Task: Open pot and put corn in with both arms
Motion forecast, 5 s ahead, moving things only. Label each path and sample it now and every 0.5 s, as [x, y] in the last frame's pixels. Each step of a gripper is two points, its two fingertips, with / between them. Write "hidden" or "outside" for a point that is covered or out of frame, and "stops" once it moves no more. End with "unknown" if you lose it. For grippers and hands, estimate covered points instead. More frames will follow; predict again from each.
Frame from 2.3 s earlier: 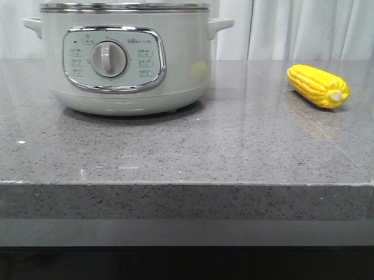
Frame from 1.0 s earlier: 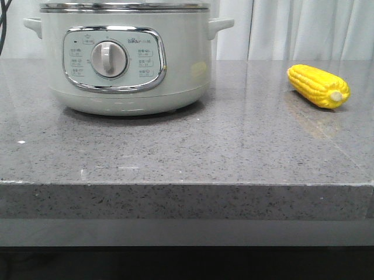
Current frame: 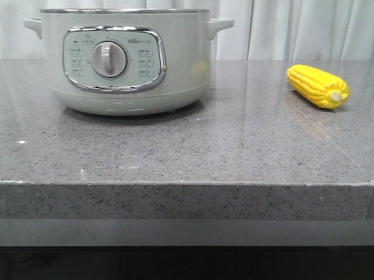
yellow corn cob: [318, 86] [318, 86] [318, 86] [318, 86] [318, 86] [318, 86] hidden hidden hidden [162, 0] [140, 5]
robot's right gripper: outside outside outside outside [328, 42]/[368, 42] [310, 85]/[344, 86] [317, 83]/[344, 83] outside outside outside [145, 13]/[168, 15]

